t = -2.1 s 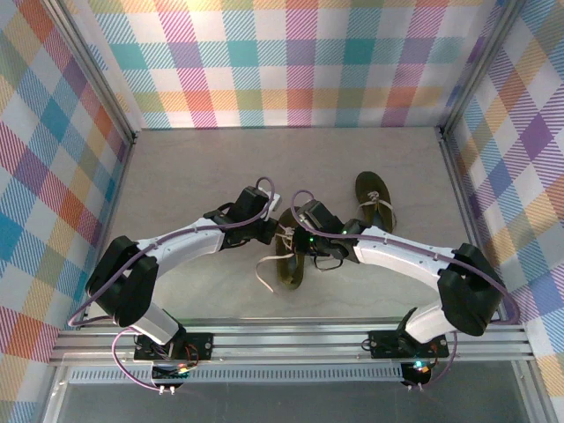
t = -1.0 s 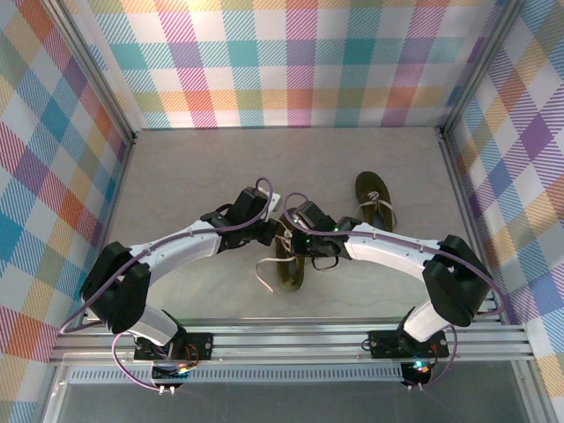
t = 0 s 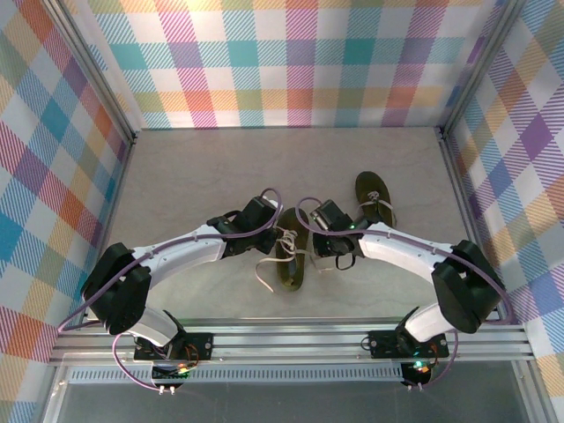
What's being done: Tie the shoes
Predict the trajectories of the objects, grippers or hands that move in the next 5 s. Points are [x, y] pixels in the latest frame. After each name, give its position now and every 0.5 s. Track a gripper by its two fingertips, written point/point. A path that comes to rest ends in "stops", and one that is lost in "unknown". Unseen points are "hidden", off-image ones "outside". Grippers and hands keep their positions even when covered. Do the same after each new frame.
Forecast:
robot's left gripper: [268, 233]/[268, 234] [270, 234]/[270, 234] [269, 235]/[269, 235] [270, 235]/[270, 235] [269, 235]/[269, 235] [269, 239]/[269, 239] [269, 239]/[269, 239] [269, 239]/[269, 239] [269, 239]/[269, 239] [269, 239]/[269, 239] [275, 244]/[275, 244]
robot's right gripper: [320, 245]/[329, 244] [330, 247]/[346, 250] [332, 246]/[343, 249] [349, 246]/[349, 246] [362, 247]/[362, 247] [337, 235]/[343, 236] [294, 244]/[300, 246] [293, 244]/[297, 246] [294, 244]/[294, 244] [298, 244]/[298, 244] [305, 247]/[305, 247]

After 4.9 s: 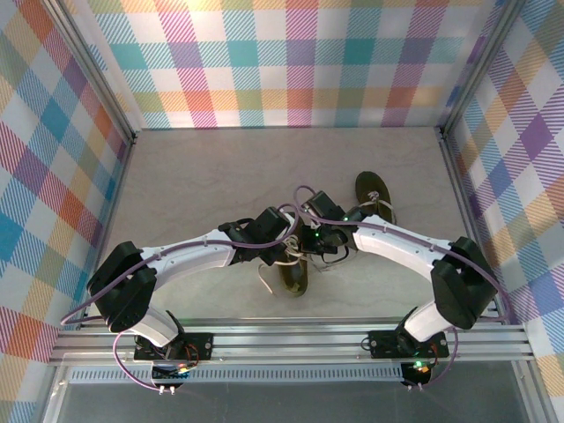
robot's left gripper: [273, 243]/[274, 243] [277, 247]/[278, 247] [277, 247]/[278, 247] [277, 247]/[278, 247] [277, 247]/[278, 247] [277, 247]/[277, 247] [277, 247]/[277, 247] [277, 247]/[277, 247] [277, 246]/[277, 246] [280, 251]/[280, 252] [280, 252]/[280, 252]

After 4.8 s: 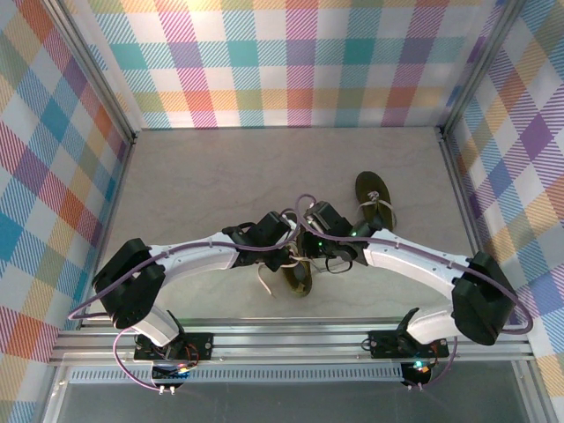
robot's right gripper: [302, 246]/[311, 245] [298, 250]/[301, 250] [296, 252]/[301, 252] [296, 253]/[297, 253] [294, 246]/[294, 246] [296, 248]/[298, 248] [294, 254]/[298, 254] [294, 257]/[300, 257] [297, 259]/[297, 259] [298, 246]/[298, 246] [300, 238]/[300, 238]

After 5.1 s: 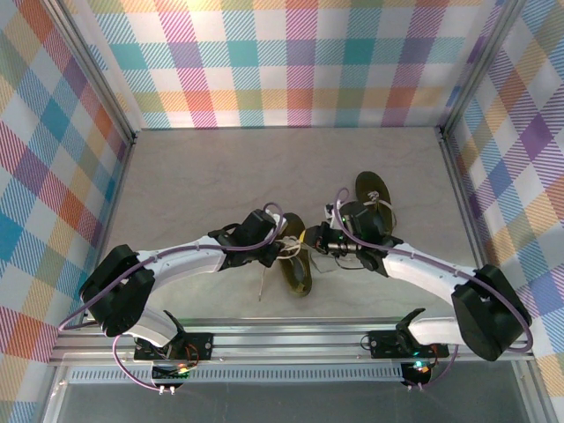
robot's left gripper: [273, 246]/[274, 247] [272, 245]/[272, 245] [273, 247]/[273, 247] [271, 245]/[272, 245] [269, 241]/[269, 242] [269, 242]/[269, 242] [268, 243]/[268, 243] [268, 243]/[269, 243] [268, 243]/[269, 243] [268, 242]/[268, 242] [261, 239]/[262, 239]
robot's right gripper: [302, 238]/[302, 238] [313, 242]/[313, 242] [304, 240]/[313, 242] [312, 243]/[313, 243] [305, 242]/[317, 244] [298, 244]/[306, 245] [298, 243]/[303, 244] [297, 246]/[301, 247] [296, 248]/[301, 248] [299, 247]/[300, 247] [310, 244]/[310, 244]

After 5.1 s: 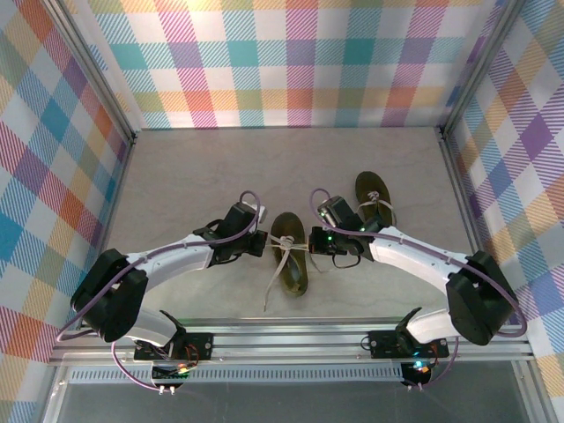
olive green shoe with beige laces: [290, 254] [290, 254] [290, 252] [288, 238] [281, 235] [281, 240] [281, 240] [281, 240] [271, 220] [267, 187] [267, 186]
robot's left gripper: [261, 238]/[261, 238] [258, 237]/[258, 237] [262, 224]/[262, 224] [261, 209]/[261, 209] [254, 206]/[254, 206] [252, 210]/[252, 210] [224, 206]/[246, 196] [208, 210]/[233, 200] [202, 212]/[228, 202] [200, 216]/[228, 206] [270, 224]/[299, 231]
robot's right gripper: [312, 244]/[312, 244] [321, 245]/[321, 245] [323, 245]/[323, 245] [323, 235]/[323, 235] [322, 235]/[322, 235] [319, 237]/[319, 237] [312, 231]/[330, 230] [286, 256]/[303, 251] [287, 225]/[287, 225] [270, 191]/[280, 192] [357, 199]/[375, 203]

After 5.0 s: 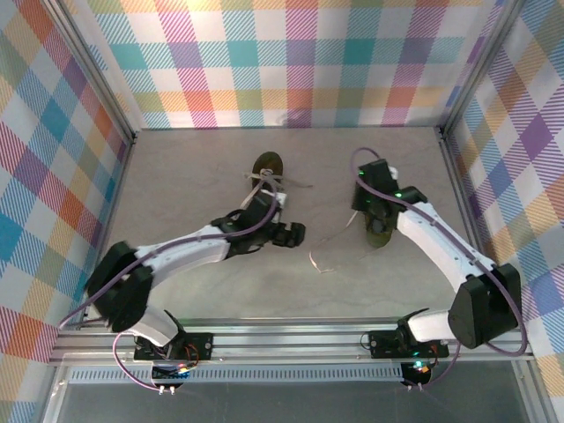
olive green shoe with beige laces: [375, 208] [375, 208] [374, 207] [355, 213] [322, 230] [308, 240] stops
robot's left gripper: [272, 224]/[300, 231] [299, 243]/[325, 252] [303, 245]/[310, 247] [289, 217]/[289, 217] [248, 218]/[248, 218] [249, 228]/[249, 229] [252, 224]/[252, 224] [244, 220]/[244, 220] [233, 216]/[233, 216] [220, 210]/[220, 210] [224, 208]/[225, 208]
robot's right gripper: [359, 200]/[377, 204] [379, 225]/[396, 231] [386, 223]/[391, 225] [379, 221]/[379, 221] [331, 248]/[332, 248] [324, 251]/[339, 254] [360, 248]/[376, 253] [358, 253]/[363, 255] [375, 243]/[375, 243] [381, 241]/[382, 241] [362, 233]/[363, 233]

